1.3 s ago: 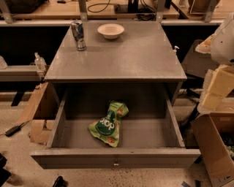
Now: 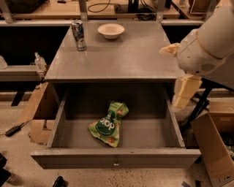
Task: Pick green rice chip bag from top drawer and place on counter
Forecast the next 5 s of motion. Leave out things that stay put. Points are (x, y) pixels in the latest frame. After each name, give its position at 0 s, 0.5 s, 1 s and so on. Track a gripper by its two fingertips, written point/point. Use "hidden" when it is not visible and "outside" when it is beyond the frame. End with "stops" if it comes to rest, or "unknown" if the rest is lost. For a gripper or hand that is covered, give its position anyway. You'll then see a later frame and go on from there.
green rice chip bag: (109, 123) (109, 123) (109, 123) (109, 123) (109, 123) (109, 124) (109, 124) (109, 124) (108, 121) (106, 115) (103, 100)
robot gripper: (160, 51)/(176, 110) (150, 54)/(170, 112) (141, 57)/(165, 113) (117, 80)/(146, 126) (103, 98)/(135, 134) (97, 109)/(129, 138) (99, 114)/(125, 136) (100, 119)/(121, 134) (99, 117)/(118, 130) (97, 113)/(116, 124) (93, 97)/(112, 109)

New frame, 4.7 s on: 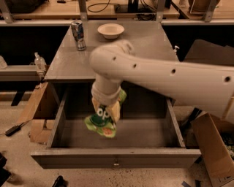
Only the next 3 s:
green rice chip bag: (106, 113) (102, 93) (109, 62) (124, 41) (131, 34) (134, 35) (136, 35)
robot gripper: (96, 111)/(116, 122) (92, 89)/(111, 103) (98, 58)/(116, 75) (115, 36)/(130, 54) (122, 28)/(135, 46) (124, 27)/(137, 46) (127, 26)/(139, 46)

